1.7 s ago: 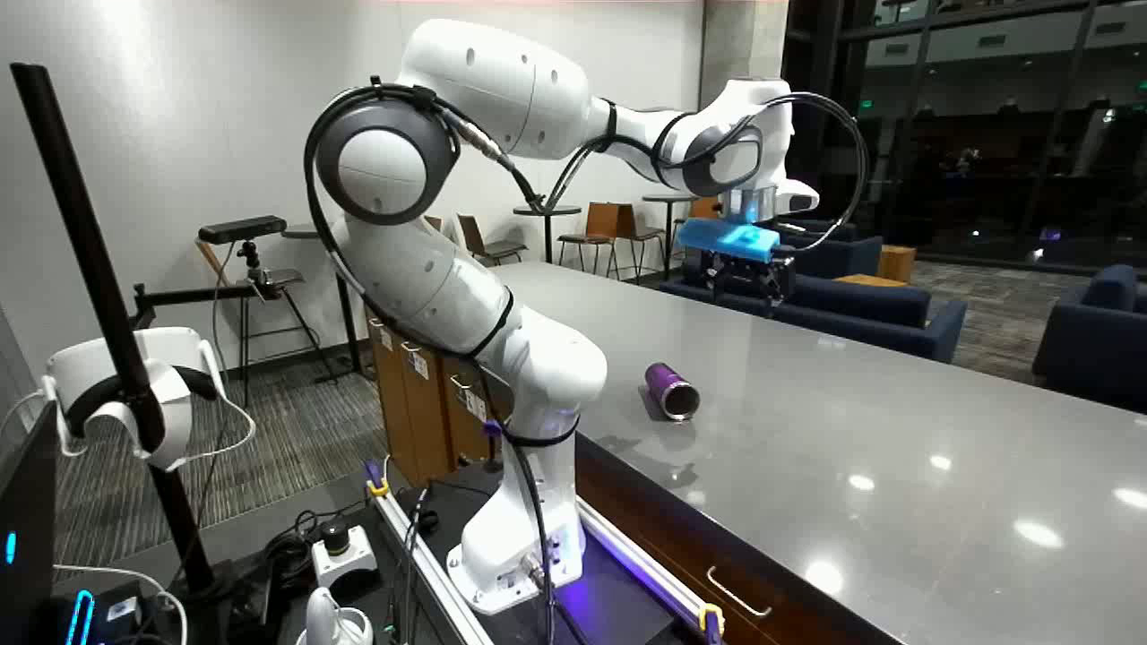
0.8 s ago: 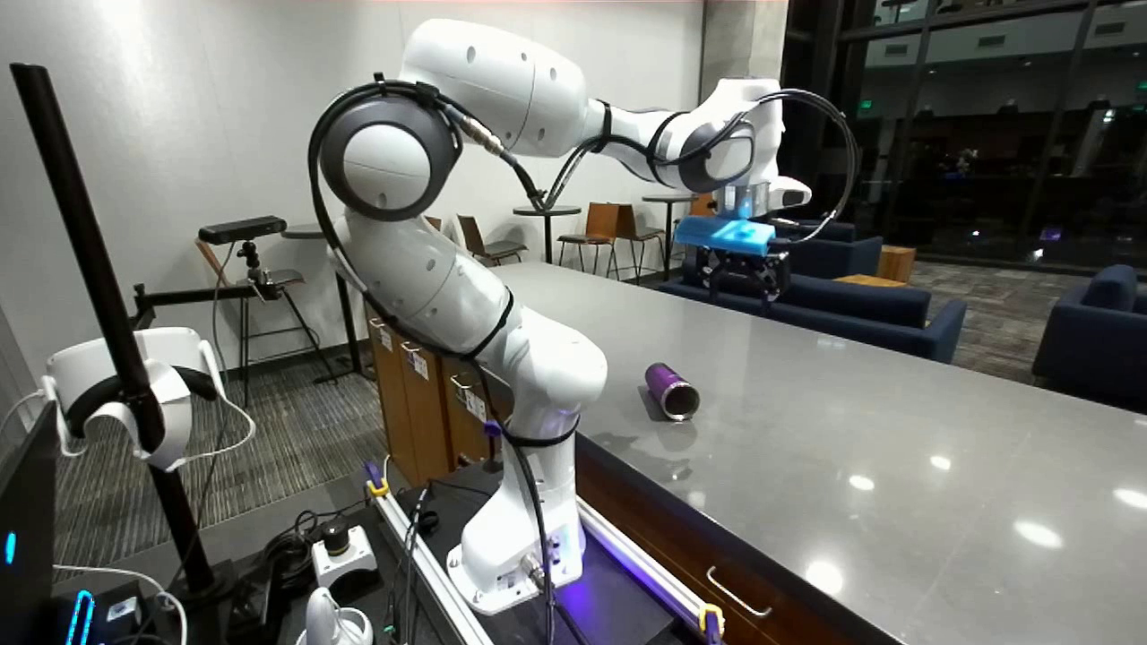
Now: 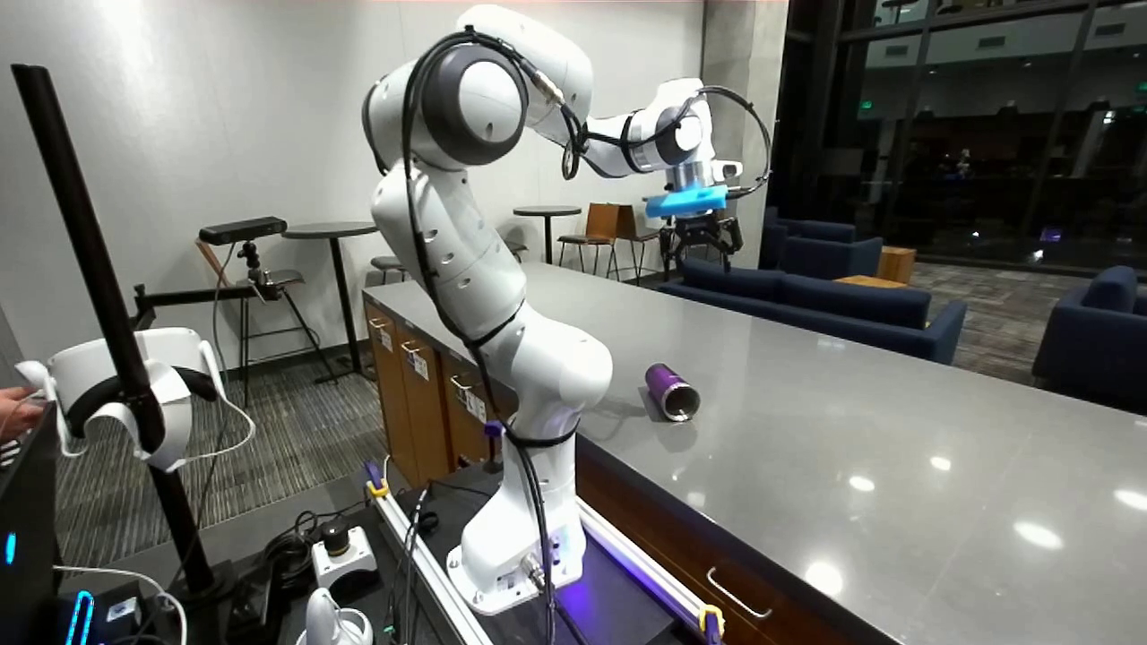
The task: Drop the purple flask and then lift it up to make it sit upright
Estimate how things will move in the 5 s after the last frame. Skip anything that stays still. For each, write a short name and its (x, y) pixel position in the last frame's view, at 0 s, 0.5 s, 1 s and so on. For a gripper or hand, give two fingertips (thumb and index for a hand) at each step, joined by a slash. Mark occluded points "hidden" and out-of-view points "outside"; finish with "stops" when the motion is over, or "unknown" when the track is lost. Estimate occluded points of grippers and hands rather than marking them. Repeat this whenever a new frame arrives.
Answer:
purple flask: (670, 391) (670, 391) (670, 391) (670, 391) (670, 391) (670, 391) (670, 391) (670, 391) (670, 389) (667, 377) (665, 365)
white VR controller: (29, 378) hidden hidden hidden hidden hidden (30, 373) (98, 387) (263, 384) (274, 371) (285, 359)
human hand on the left: (31, 391)/(43, 410) outside outside outside outside outside (36, 373)/(34, 387) outside (259, 371)/(253, 400) (269, 361)/(267, 389) (279, 351)/(281, 378)
gripper: (728, 272)/(684, 276) (710, 275)/(671, 275) (717, 268)/(676, 270) (689, 263)/(651, 262) (633, 259)/(605, 248) (624, 273)/(605, 254) (624, 310)/(615, 290) (647, 292)/(644, 275) stops

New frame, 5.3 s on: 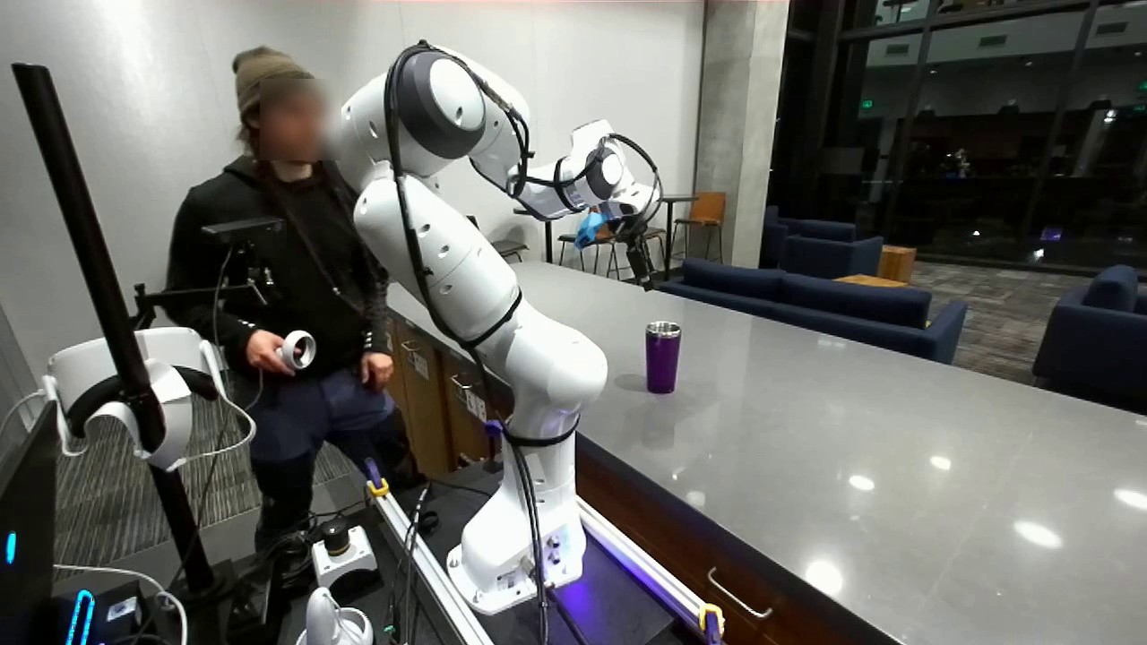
white VR controller: (292, 351) (267, 315) (185, 329) (89, 354) (6, 369) (7, 319) hidden hidden hidden (26, 408) (46, 450)
human hand on the left: (285, 344)/(290, 371) (269, 310)/(283, 322) (194, 329)/(203, 339) (104, 361)/(106, 372) (26, 381)/(23, 394) (21, 328)/(38, 340) outside outside outside (16, 383)/(29, 426) outside
human hand on the right: (364, 380)/(376, 385) (279, 365)/(288, 370) (211, 390)/(220, 397) (148, 425)/(157, 434) (93, 455)/(102, 466) outside outside outside outside outside outside
gripper: (651, 289)/(650, 273) (637, 278)/(628, 259) (588, 258)/(573, 245) (553, 278)/(538, 270) (555, 279)/(541, 271) (591, 264)/(577, 256) (584, 226)/(562, 213) (570, 256)/(553, 241) (569, 275)/(555, 260) (579, 256)/(574, 238) (588, 263)/(593, 247)

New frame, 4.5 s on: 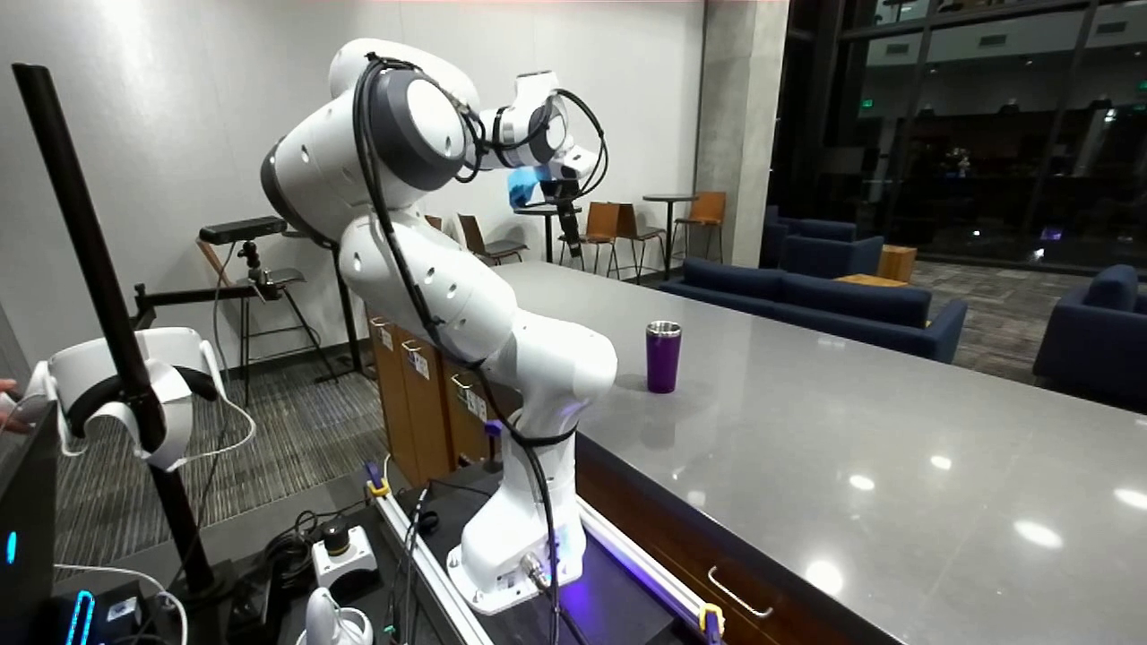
white VR controller: (25, 405) (44, 447) (64, 489) (61, 488) (55, 472) hidden hidden hidden hidden hidden hidden
gripper: (577, 257)/(572, 239) (589, 262)/(593, 246) (592, 275)/(604, 260) (606, 282)/(621, 266) (621, 284)/(636, 263) (629, 300)/(645, 282) (625, 297)/(642, 286) (624, 300)/(643, 290) (631, 311)/(654, 304) (625, 322)/(649, 318) (630, 322)/(655, 314)

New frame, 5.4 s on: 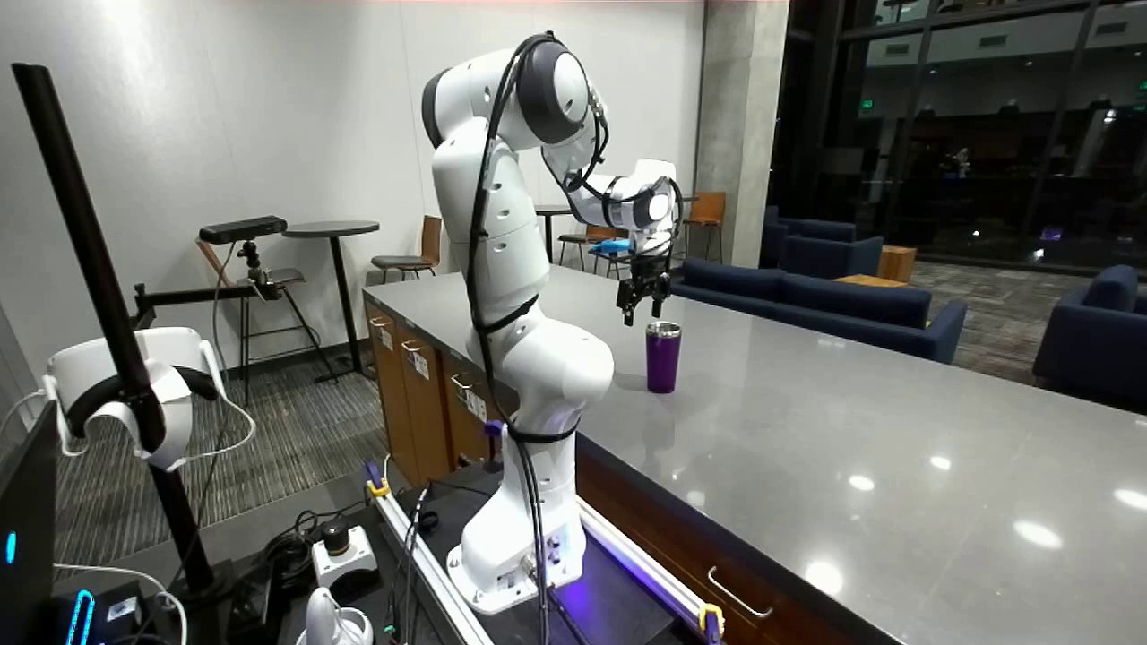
purple flask: (663, 357) (663, 357) (663, 357) (663, 357) (663, 357) (654, 355) (644, 354) (634, 354) (623, 360) (615, 362) (612, 363)
white VR controller: hidden hidden hidden hidden (2, 466) (3, 458) (4, 448) (5, 441) hidden (5, 464) hidden
gripper: (630, 325)/(655, 317) (630, 333)/(656, 325) (634, 335)/(659, 328) (637, 337)/(661, 327) (636, 341)/(659, 331) (634, 338)/(653, 331) (626, 334)/(641, 328) (612, 325)/(619, 317) (626, 324)/(633, 314) (638, 344)/(653, 337) (609, 342)/(628, 338)

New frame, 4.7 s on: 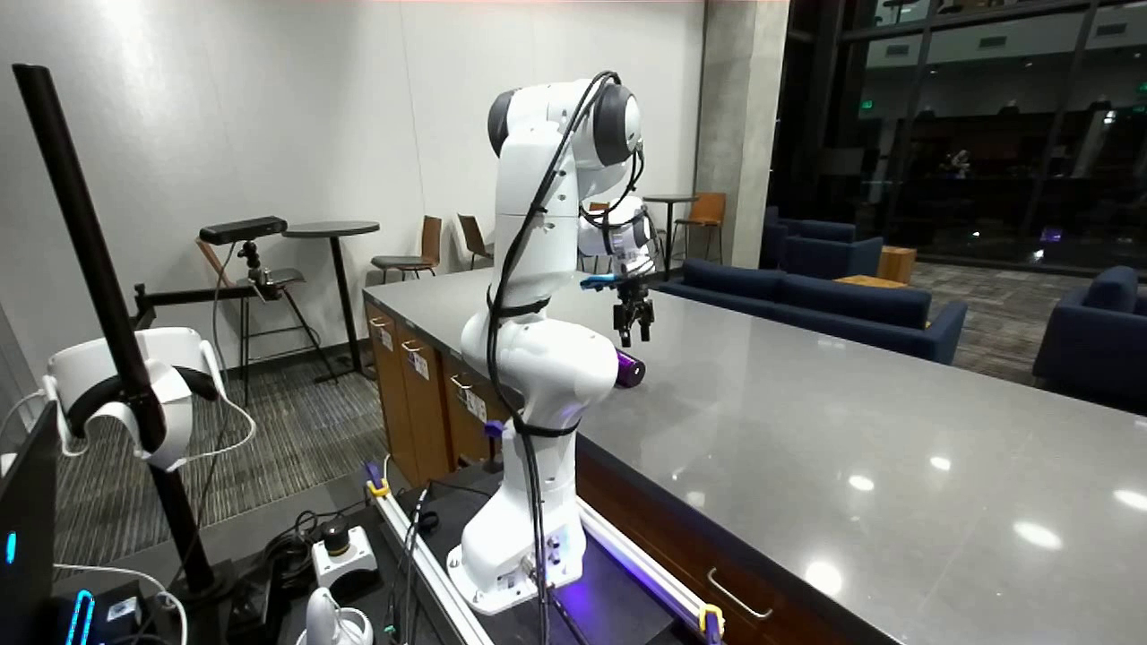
gripper: (628, 346)/(645, 340) (590, 334)/(610, 332) (565, 342)/(587, 342) (573, 358)/(597, 350) (579, 367)/(602, 354) (603, 372)/(623, 358) (614, 365)/(624, 357) (615, 365)/(625, 357) (612, 367)/(626, 357) (611, 374)/(630, 361) (614, 386)/(632, 377)

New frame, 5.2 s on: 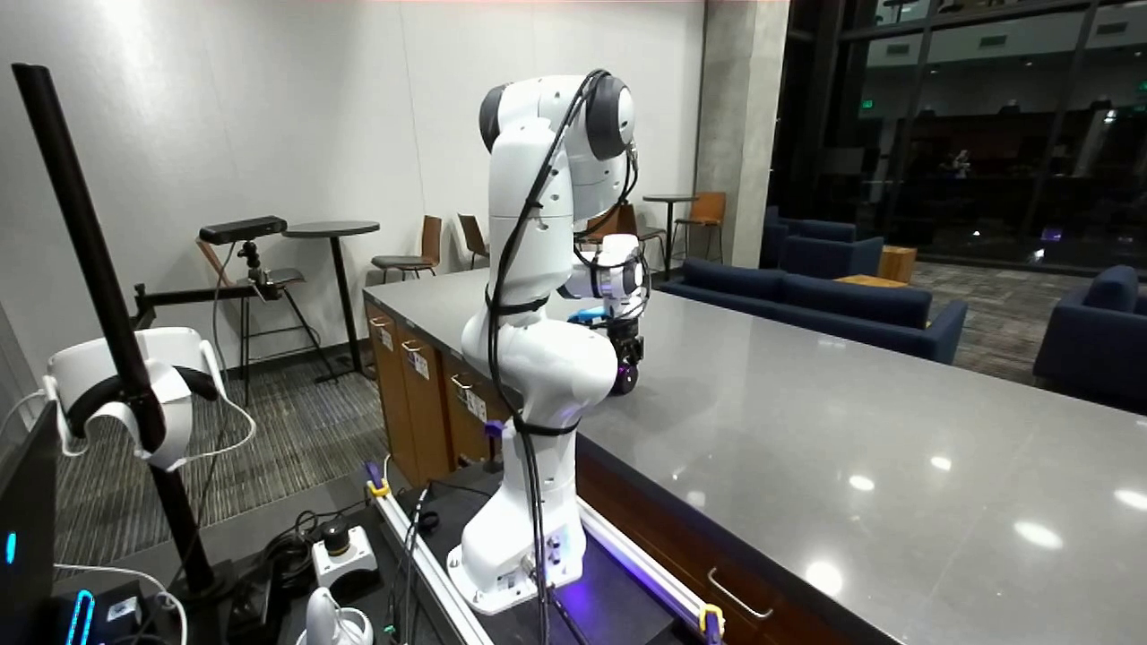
purple flask: (609, 367) (600, 345) (591, 324) (595, 309) (599, 314) (604, 327) (605, 330) (605, 332) (605, 333) (606, 341) (608, 346)
gripper: (616, 387)/(632, 379) (606, 377)/(622, 368) (598, 350)/(614, 339) (593, 334)/(610, 322) (587, 341)/(607, 332) (589, 352)/(610, 346) stops

